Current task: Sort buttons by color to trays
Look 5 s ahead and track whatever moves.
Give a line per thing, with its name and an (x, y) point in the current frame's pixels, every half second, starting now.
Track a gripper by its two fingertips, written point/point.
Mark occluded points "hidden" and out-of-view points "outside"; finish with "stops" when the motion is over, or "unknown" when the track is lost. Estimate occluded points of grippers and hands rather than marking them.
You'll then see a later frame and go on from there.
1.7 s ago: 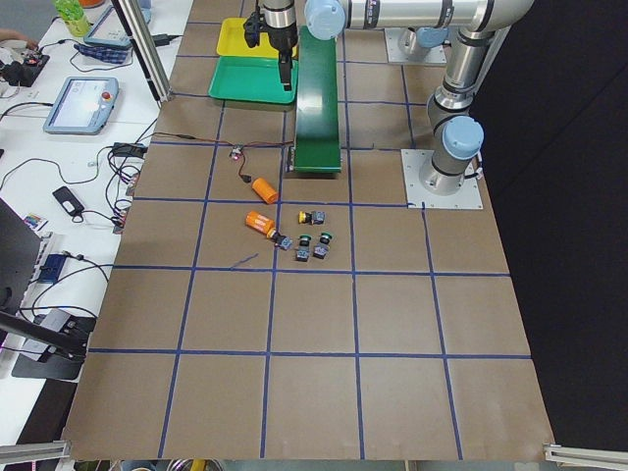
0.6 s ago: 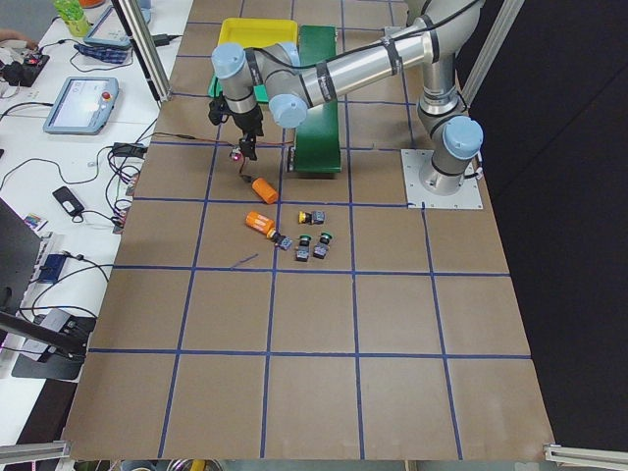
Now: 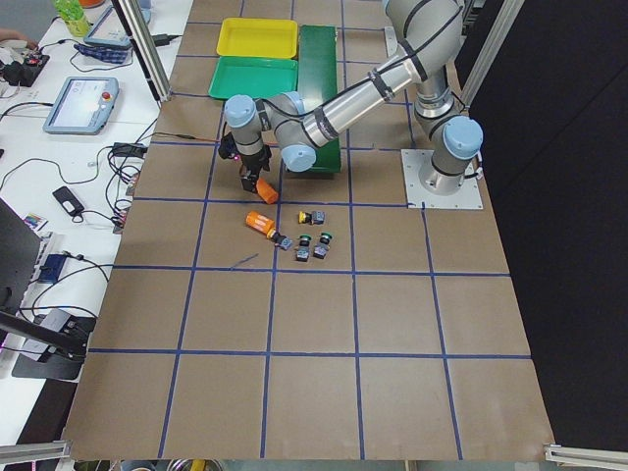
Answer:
plain orange cylinder: (265, 190) (265, 190) (265, 190) (271, 172) (280, 146) (293, 141) (307, 137) (319, 132) (319, 128) (319, 124) (319, 120)
robot's left gripper: (256, 191)/(267, 171) (260, 197)/(273, 178) (260, 200)/(272, 185) (259, 191)/(268, 182) (275, 148)/(286, 141) (305, 135)/(317, 131) (307, 137)/(322, 133) (287, 140)/(312, 133) (258, 176)/(283, 165) (245, 215)/(268, 201) (246, 229)/(267, 214)

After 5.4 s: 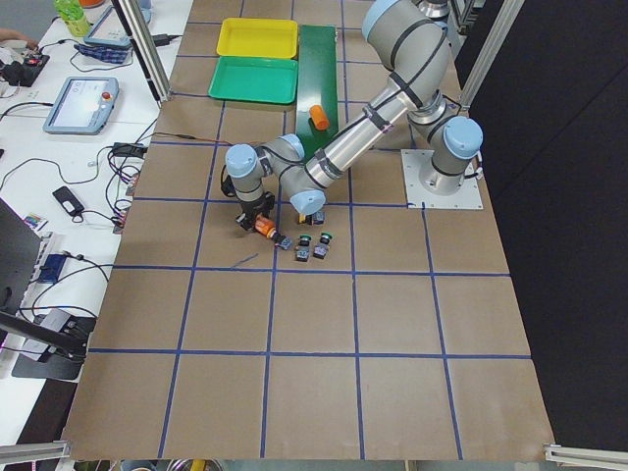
plain orange cylinder: (319, 117) (319, 113) hidden hidden hidden hidden hidden (319, 96) (319, 93) (319, 91) (319, 88)
orange cylinder with white print: (261, 224) (262, 195) (278, 175) (296, 155) (315, 135) (315, 132) (315, 129) (315, 125) (315, 123) (315, 119) (315, 117)
yellow push button: (311, 217) (311, 217) (311, 217) (311, 217) (311, 217) (311, 217) (311, 217) (311, 217) (311, 217) (310, 207) (309, 178)
robot's left gripper: (254, 230)/(268, 218) (255, 205)/(266, 197) (286, 153)/(298, 148) (307, 139)/(320, 136) (298, 135)/(323, 131) (286, 169)/(308, 157) (301, 214)/(313, 193) (305, 226)/(312, 203) (309, 226)/(314, 207) (308, 215)/(311, 205) (302, 179)/(305, 169)
robot's right gripper: outside outside outside outside outside (345, 5)/outside (362, 15)/(359, 3) (377, 26)/(374, 14) (374, 29)/(371, 16) stops

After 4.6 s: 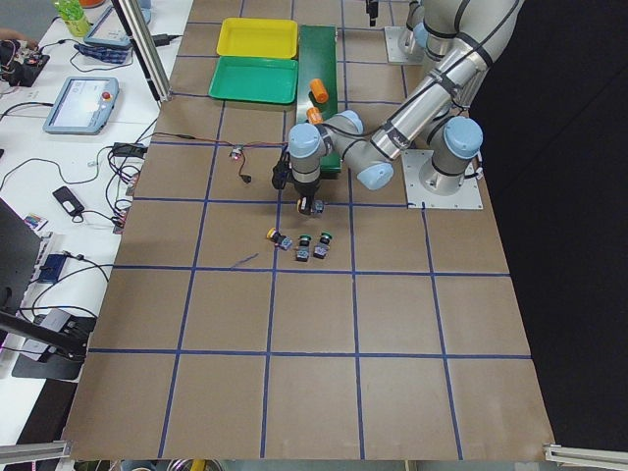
plain orange cylinder: (319, 90) (319, 88) (319, 85) (319, 82) (318, 79) (318, 76) (318, 73) (318, 70) (318, 68) hidden hidden
orange cylinder with white print: (315, 119) (315, 116) (316, 114) (316, 110) (315, 106) (315, 103) (315, 100) (315, 97) (315, 94) (315, 91) (316, 89)
yellow push button: (310, 206) (309, 173) (308, 141) hidden hidden hidden hidden hidden (308, 114) hidden hidden
yellow push button: (280, 238) (280, 238) (280, 238) (280, 238) (280, 238) (280, 238) (280, 239) (280, 239) (280, 239) (289, 201) (299, 163)
robot's left gripper: (308, 212)/(311, 202) (302, 172)/(304, 163) (306, 140)/(307, 131) (309, 139)/(310, 124) (297, 156)/(299, 136) (281, 204)/(288, 181) (268, 242)/(280, 219) (273, 249)/(286, 227) (280, 252)/(289, 236) (282, 228)/(287, 217) (295, 163)/(297, 154)
robot's right gripper: (373, 29)/(370, 17) (373, 29)/(369, 17) (372, 28)/(369, 15) (371, 27)/(368, 15) (369, 26)/(365, 14) (368, 26)/(363, 13) (357, 22)/(353, 10) (350, 25)/(346, 13) (343, 29)/(339, 17) (341, 37)/(338, 25) (340, 41)/(338, 29)

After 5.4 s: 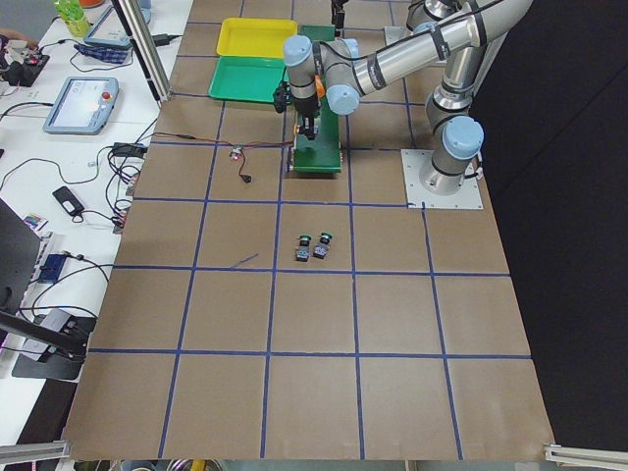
plain orange cylinder: hidden hidden hidden hidden (316, 50) (316, 48) (316, 45) (316, 42) (316, 40) (316, 38) (316, 35)
orange cylinder with white print: (316, 86) (315, 83) (315, 80) (315, 78) (315, 75) (316, 72) (316, 69) (316, 66) (316, 63) (316, 61) hidden
yellow push button: hidden hidden hidden hidden (309, 92) (309, 89) (309, 86) (309, 84) (309, 81) (310, 78) hidden
yellow push button: (307, 130) (308, 127) (309, 125) (309, 122) (309, 119) (309, 116) (309, 113) (309, 109) (309, 106) (309, 103) hidden
green push button: (303, 248) (303, 248) (303, 248) (303, 248) (303, 248) (303, 248) (303, 248) (303, 248) (301, 239) (296, 224) (305, 177)
robot's left gripper: (312, 140)/(312, 131) (314, 134)/(313, 124) (306, 149)/(304, 130) (300, 194)/(300, 171) (306, 245)/(308, 220) (305, 262)/(309, 236) (307, 259)/(311, 233) (308, 257)/(311, 231) (306, 260)/(309, 235) (300, 235)/(302, 213) (307, 169)/(305, 150)

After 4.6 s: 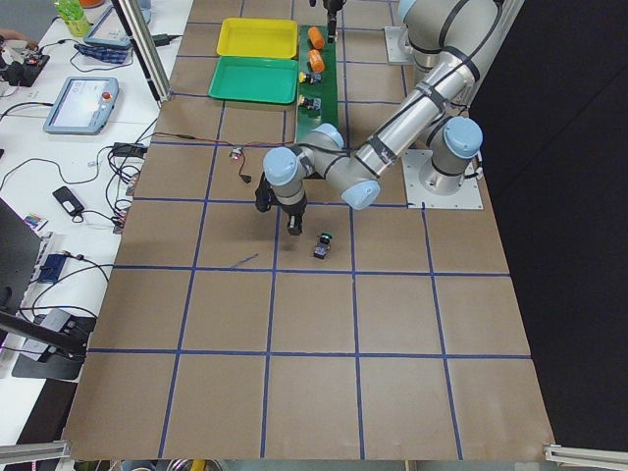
plain orange cylinder: (316, 37) (316, 34) (316, 32) (316, 29) (316, 27) (316, 24) (315, 22) (313, 19) (310, 18) (306, 19) (305, 19)
orange cylinder with white print: (316, 61) hidden hidden hidden hidden (315, 45) (315, 43) (315, 41) (315, 38) (315, 35) (314, 32)
yellow push button: (310, 78) hidden hidden hidden hidden (310, 62) (310, 60) (310, 56) (310, 53) (310, 50) (310, 48)
yellow push button: (309, 102) hidden hidden hidden hidden (310, 84) (310, 82) (310, 79) (310, 76) (310, 73) (310, 70)
green push button: (295, 222) (306, 169) (314, 131) (315, 129) (315, 126) (316, 122) (316, 119) (315, 117) (315, 114) (315, 110) (315, 107)
robot's left gripper: (300, 226)/(302, 205) (309, 161)/(308, 142) (319, 140)/(318, 123) (316, 137)/(315, 119) (308, 154)/(304, 133) (310, 198)/(311, 174) (316, 238)/(323, 213) (314, 250)/(325, 226) (314, 254)/(327, 230) stops

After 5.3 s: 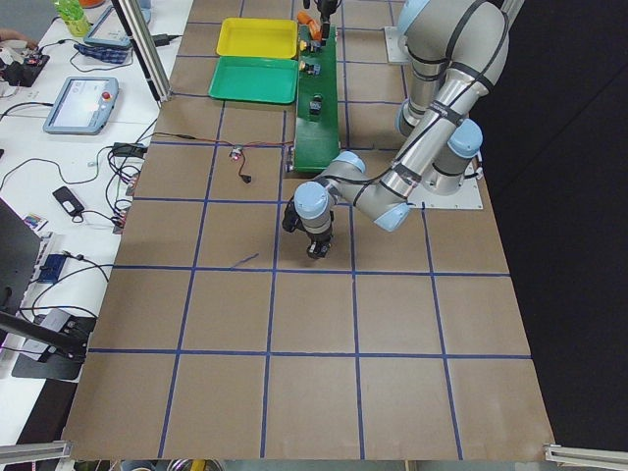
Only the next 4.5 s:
yellow push button: (310, 46) hidden hidden hidden (280, 27) (278, 33) (275, 41) stops
yellow push button: (310, 68) hidden hidden hidden hidden hidden hidden (310, 50) (310, 46) (310, 44)
green push button: (315, 105) hidden hidden hidden hidden hidden hidden (316, 80) (316, 77) (316, 75)
green push button: (322, 245) (321, 204) (320, 163) (318, 128) (315, 131) (314, 130) (313, 127) (313, 124) (313, 120) (313, 117)
robot's left gripper: (320, 252)/(328, 232) (315, 213)/(318, 192) (312, 152)/(310, 134) (320, 137)/(318, 121) (315, 137)/(314, 119) (302, 125)/(302, 106) (299, 98)/(300, 79) (297, 88)/(298, 69) (300, 82)/(299, 63) (297, 81)/(297, 62)
robot's right gripper: (324, 48)/(323, 36) (322, 50)/(322, 38) (321, 53)/(320, 43) (319, 49)/(318, 43) (296, 39)/(295, 33) (284, 40)/(283, 32) (289, 41)/(288, 28) (307, 44)/(307, 31) (317, 49)/(317, 36) (318, 50)/(317, 38)

